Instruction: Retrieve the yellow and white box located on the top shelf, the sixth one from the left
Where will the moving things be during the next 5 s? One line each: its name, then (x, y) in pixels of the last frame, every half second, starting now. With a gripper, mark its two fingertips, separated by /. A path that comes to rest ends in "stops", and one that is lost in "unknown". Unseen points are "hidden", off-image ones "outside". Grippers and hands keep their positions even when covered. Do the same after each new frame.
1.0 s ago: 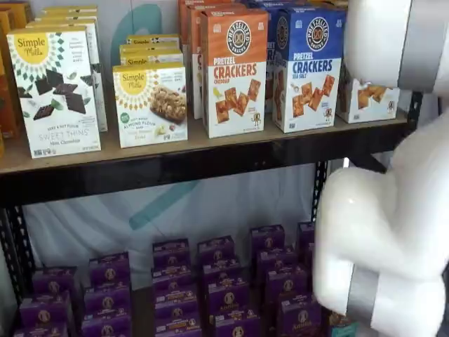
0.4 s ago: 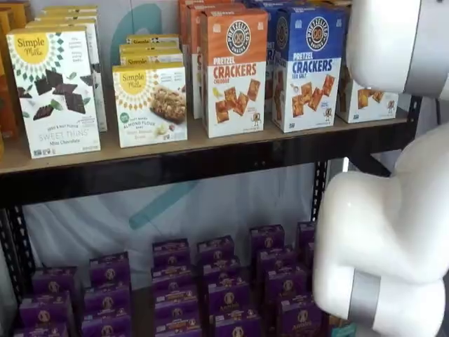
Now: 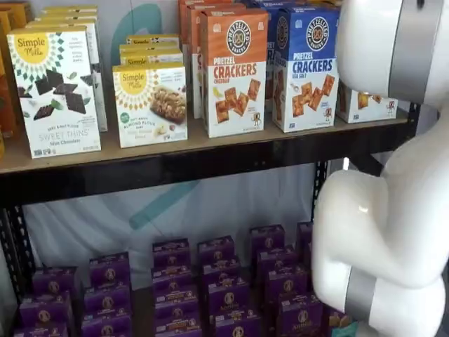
yellow and white cracker box: (370, 65) (370, 65) (370, 65) (370, 65) (370, 65) (370, 65) (372, 65) (374, 65) (374, 65) (375, 65) (380, 65)
robot gripper: (359, 69)/(422, 66) (354, 79)/(418, 76) (366, 65)/(428, 62) (364, 58)/(423, 55) (363, 51)/(419, 48) (362, 48)/(417, 46) (362, 49)/(415, 47) (363, 49)/(409, 47) (363, 49)/(409, 47) (363, 50)/(408, 47) (365, 51)/(412, 49)

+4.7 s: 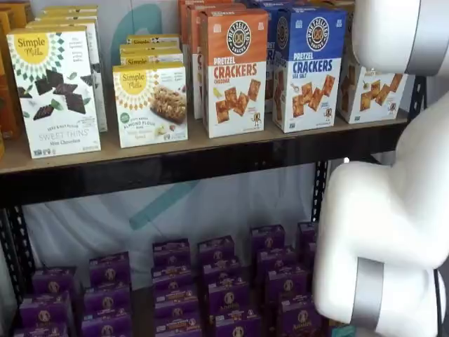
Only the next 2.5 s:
yellow and white cracker box: (375, 65) (382, 66) (389, 68) (392, 76) (391, 89) (390, 102)
robot gripper: (363, 50)/(408, 48) (366, 52)/(414, 50) (369, 54)/(420, 52) (370, 63)/(423, 60) (370, 76)/(424, 73) (370, 89)/(425, 86)

